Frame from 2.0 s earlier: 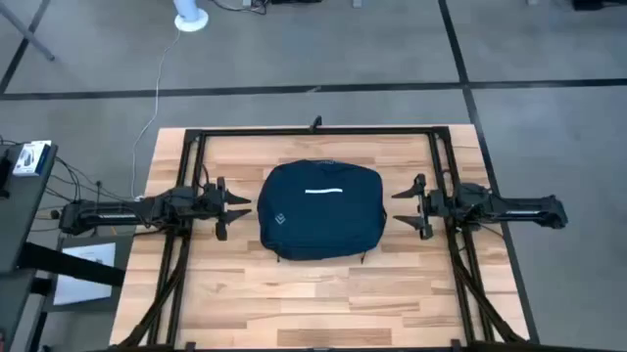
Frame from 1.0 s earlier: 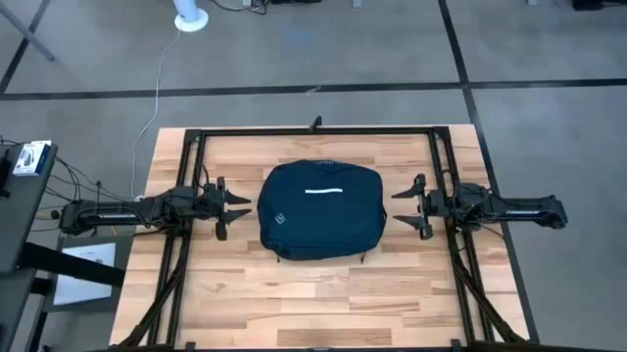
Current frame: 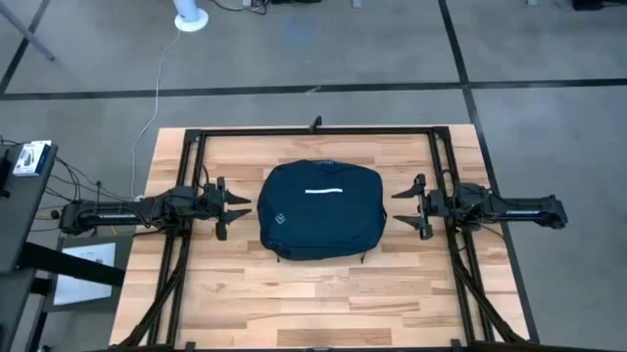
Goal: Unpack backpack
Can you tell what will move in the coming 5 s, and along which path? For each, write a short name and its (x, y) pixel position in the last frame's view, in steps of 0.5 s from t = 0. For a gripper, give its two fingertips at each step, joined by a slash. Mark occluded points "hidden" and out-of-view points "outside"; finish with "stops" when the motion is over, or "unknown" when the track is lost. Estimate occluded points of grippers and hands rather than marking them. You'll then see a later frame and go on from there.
robot's left gripper: (252, 204)/(252, 211) (252, 204)/(252, 211) (252, 201)/(252, 208) (241, 186)/(240, 194) (245, 177)/(245, 184) (254, 151)/(254, 161) (260, 156)/(261, 165) (262, 158)/(262, 167) (266, 176)/(266, 184) (251, 194)/(252, 202) (243, 199)/(244, 206)
robot's right gripper: (392, 216)/(391, 197) (392, 215)/(391, 197) (397, 209)/(396, 190) (428, 186)/(423, 167) (417, 175)/(412, 155) (374, 172)/(371, 155) (381, 170)/(377, 151) (379, 180)/(376, 159) (378, 180)/(374, 159) (380, 183)/(377, 160) (374, 181)/(371, 161)

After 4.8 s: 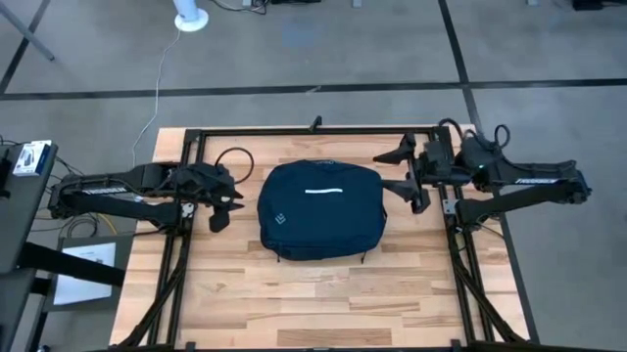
navy blue backpack: (321, 210) (321, 210) (321, 210) (321, 210) (321, 210) (321, 210) (322, 211) (324, 207) (325, 202) (327, 197) (327, 197)
robot's left gripper: (244, 198)/(245, 206) (245, 194)/(245, 202) (250, 190)/(248, 198) (262, 180)/(262, 189) (268, 180)/(269, 188) (272, 215)/(271, 227) (284, 216)/(285, 231) (293, 209)/(293, 210) (295, 179)/(295, 180) (280, 193)/(282, 203) (261, 197)/(264, 206)
robot's right gripper: (375, 180)/(372, 160) (375, 180)/(371, 160) (375, 180)/(371, 160) (375, 180)/(371, 160) (374, 180)/(371, 161) (374, 181)/(371, 161) (372, 178)/(370, 159) (372, 179)/(370, 159) (373, 182)/(370, 163) (366, 189)/(363, 170) (334, 205)/(332, 186)

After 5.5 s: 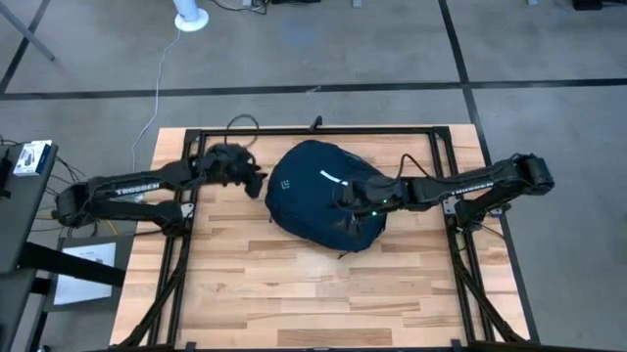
navy blue backpack: (327, 197) (327, 198) (331, 201) (334, 201) (333, 197) (330, 189) (328, 182) stops
robot's left gripper: (262, 170)/(268, 176) (279, 183)/(284, 185) (286, 188)/(286, 188) (286, 196)/(286, 196) (286, 200)/(286, 200) (290, 189)/(290, 189) (291, 175)/(291, 175) stops
robot's right gripper: (325, 224)/(326, 208) (326, 232)/(326, 215) (330, 231)/(331, 214) (350, 249)/(350, 234) (362, 228)/(362, 228) (349, 185)/(349, 185) (325, 216)/(325, 215) (299, 232)/(306, 227) (304, 226)/(312, 220) (302, 224)/(310, 218) (295, 228)/(301, 224)

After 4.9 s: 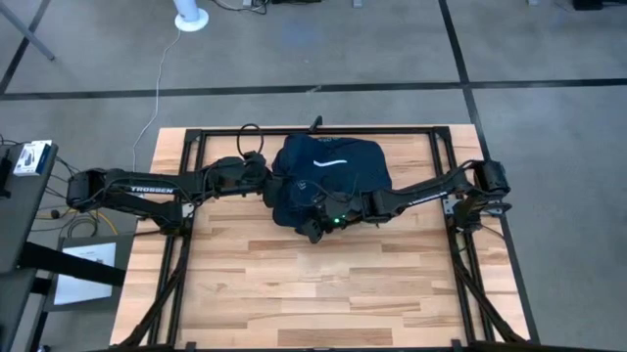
navy blue backpack: (331, 181) (331, 181) (331, 182) (331, 182) (331, 182) (330, 182) (326, 183) (322, 185) (316, 183) (310, 182) (310, 182)
robot's left gripper: (292, 178)/(292, 178) (292, 179)/(292, 179) (292, 179)/(292, 179) (292, 180)/(292, 180) (292, 180)/(292, 180) (292, 180)/(292, 180) (284, 191)/(284, 191) (272, 190)/(272, 190) (251, 178)/(251, 178) (258, 178)/(262, 181) (267, 157)/(270, 166)
robot's right gripper: (295, 230)/(302, 224) (297, 225)/(297, 225) (303, 235)/(304, 234) (305, 228)/(310, 224) (299, 219)/(306, 214) (301, 219)/(302, 219) (321, 226)/(321, 226) (364, 223)/(364, 223) (382, 206)/(382, 206) (375, 208)/(375, 208) (372, 208)/(372, 208)

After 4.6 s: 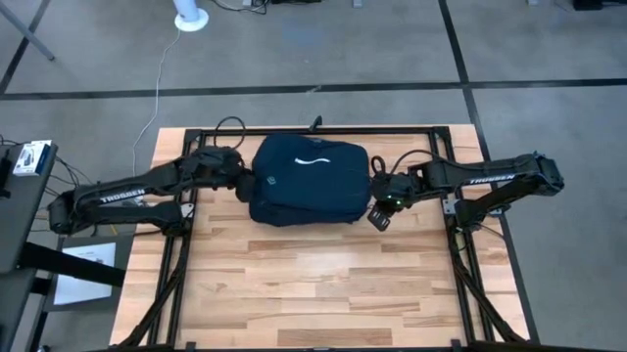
robot's left gripper: (259, 173)/(264, 178) (273, 165)/(275, 176) (305, 196)/(304, 209) (307, 198)/(304, 211) (310, 204)/(307, 216) (316, 188)/(316, 199) (325, 208)/(325, 208) (339, 204)/(340, 209) (345, 200)/(346, 213) (346, 195)/(347, 207) (342, 213)/(342, 214)
robot's right gripper: (374, 208)/(374, 208) (372, 208)/(372, 208) (368, 207)/(368, 207) (368, 207)/(368, 207) (364, 207)/(364, 207) (361, 207)/(361, 207) (360, 208)/(360, 208) (357, 209)/(357, 209) (357, 211)/(357, 211) (353, 218)/(353, 218) (359, 217)/(359, 217)

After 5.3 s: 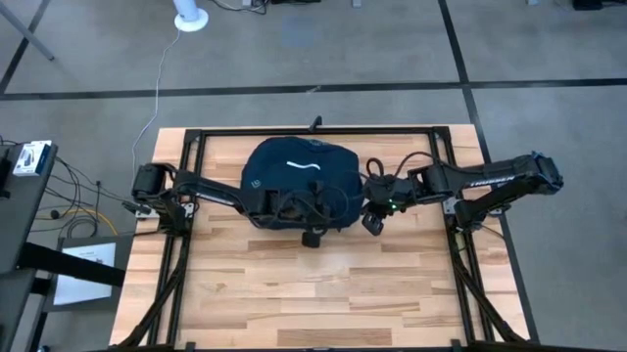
navy blue backpack: (302, 185) (298, 181) (295, 178) (294, 178) (294, 178) (292, 179) (289, 180) stops
robot's left gripper: (336, 216)/(336, 216) (328, 206)/(328, 206) (322, 193)/(322, 193) (326, 193)/(326, 193) (326, 194)/(326, 194) (319, 198)/(319, 198) (311, 217)/(311, 217) (294, 210)/(294, 210) (302, 203)/(302, 203) (303, 201)/(303, 201) (297, 212)/(297, 212)
robot's right gripper: (362, 209)/(362, 209) (367, 187)/(367, 187) (351, 208)/(353, 204) (339, 210)/(346, 201) (336, 198)/(339, 194) (341, 212)/(341, 212) (343, 206)/(343, 206) (346, 192)/(346, 192) (328, 208)/(330, 204) (320, 207)/(323, 199) (331, 200)/(331, 200)

